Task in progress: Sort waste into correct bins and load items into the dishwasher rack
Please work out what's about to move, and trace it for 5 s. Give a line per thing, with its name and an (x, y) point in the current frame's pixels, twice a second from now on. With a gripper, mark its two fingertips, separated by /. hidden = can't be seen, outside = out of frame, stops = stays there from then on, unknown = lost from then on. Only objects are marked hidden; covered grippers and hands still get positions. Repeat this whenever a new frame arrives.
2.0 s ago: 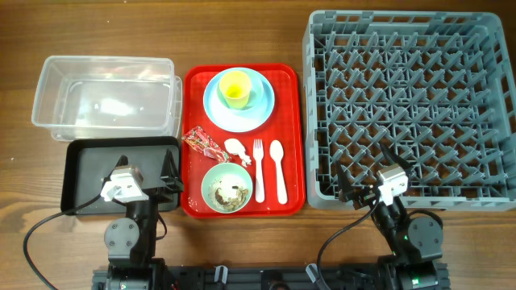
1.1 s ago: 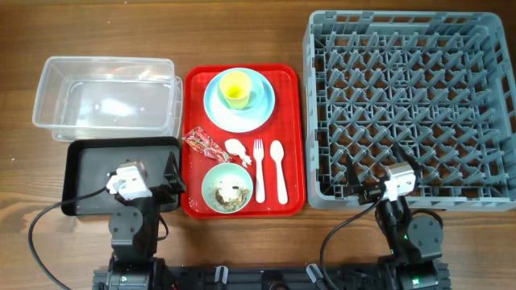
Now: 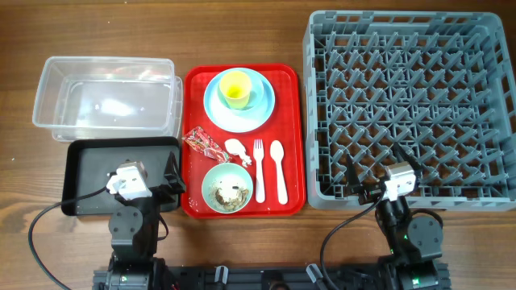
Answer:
white plastic spoon: (279, 171) (279, 171) (279, 171) (279, 171) (279, 171) (279, 171) (265, 171) (260, 171) (261, 171) (267, 171) (272, 172)
robot's right gripper: (348, 155)/(392, 143) (337, 161)/(377, 144) (370, 119)/(422, 107) (339, 39)/(358, 33) (291, 126)/(301, 126) (283, 167)/(293, 166) (284, 175)/(293, 173) (263, 153)/(273, 150) (252, 171)/(262, 167) (261, 167)/(271, 163) (270, 169)/(274, 167)

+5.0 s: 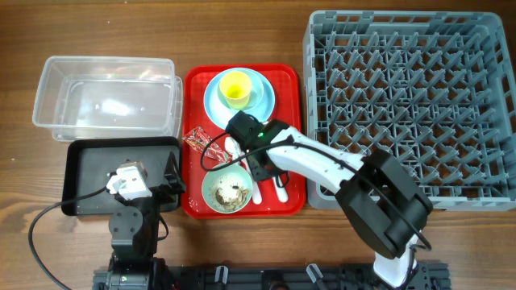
white plastic spoon: (272, 172) (300, 97) (360, 73) (354, 79) (343, 85) (336, 88) stops
robot's right gripper: (271, 168)/(275, 167) (300, 88)/(303, 88) (358, 69)/(360, 69) (351, 75)/(353, 75) (343, 78)/(355, 77) (260, 136)/(266, 135) (266, 198)/(266, 198) (250, 198)/(253, 198) (245, 185)/(246, 185) (263, 175)/(263, 175) (236, 188)/(238, 188)

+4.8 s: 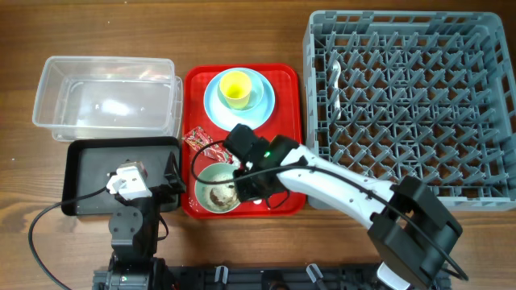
white plastic fork: (251, 172) (251, 172) (251, 172) (252, 172) (256, 172) (261, 171) (265, 167) (268, 146) (306, 110) (347, 88) (351, 93)
robot's right gripper: (247, 194)/(248, 194) (236, 178)/(240, 177) (242, 169)/(250, 166) (246, 166)/(255, 162) (249, 173)/(259, 167) (258, 172)/(267, 167) (262, 171)/(272, 167) (273, 177)/(276, 175) (302, 92)/(305, 91) (354, 81)/(357, 81) (348, 86)/(359, 85)

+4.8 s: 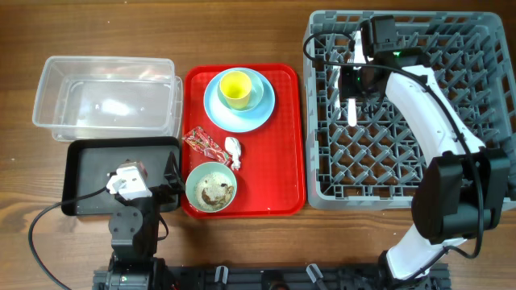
white plastic fork: (352, 90) (349, 98) (346, 105) (343, 113) stops
robot's left gripper: (130, 161)/(170, 154) (130, 161)/(170, 154) (130, 161)/(170, 154) (130, 161)/(170, 154) (130, 161)/(170, 154) (130, 161)/(170, 154) (141, 151)/(179, 149) (134, 106)/(162, 97) (146, 97)/(163, 90) (161, 104)/(162, 104) (161, 101)/(165, 100)
robot's right gripper: (349, 87)/(352, 87) (344, 80)/(359, 79) (250, 108)/(264, 106) (214, 142)/(229, 135) (243, 130)/(257, 125) (349, 58)/(394, 66) stops

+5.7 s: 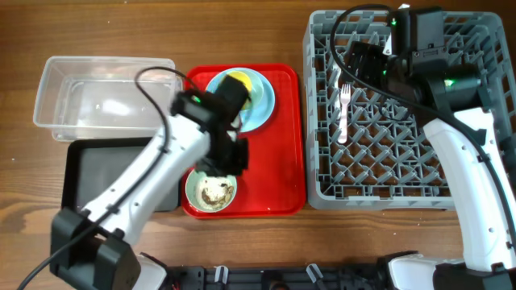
mint green bowl: (211, 187) (211, 187) (211, 187) (194, 173) (167, 153) (144, 147) (120, 145) (104, 144) (104, 141) (167, 155) (240, 180)
robot's left gripper: (229, 175)/(240, 175) (227, 188)/(243, 188) (233, 187)/(238, 187) (243, 182)/(243, 182) (207, 138)/(207, 138) (113, 140)/(113, 140) (114, 139)/(114, 139) (92, 138)/(91, 138) (90, 138)/(90, 138) (157, 112)/(157, 112) (255, 194)/(256, 194)

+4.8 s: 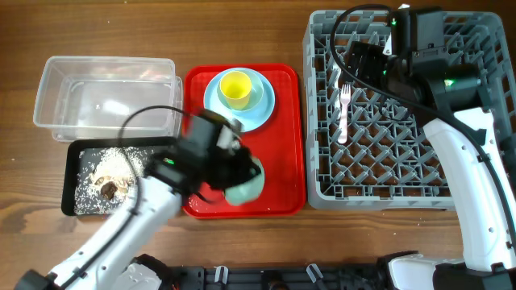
mint green bowl: (240, 180) hidden (222, 190) stops
crumpled white napkin: hidden (233, 152) hidden (233, 152) (233, 152) hidden (140, 113) stops
robot's left gripper: (258, 170)/(258, 170) (243, 189)/(244, 189) (229, 140)/(245, 136) (225, 149)/(239, 145) (234, 147)/(234, 147) (206, 118)/(206, 118) (133, 89)/(133, 88) (136, 107)/(154, 83) (196, 151)/(211, 140) (202, 155)/(215, 146) (204, 153)/(214, 146)

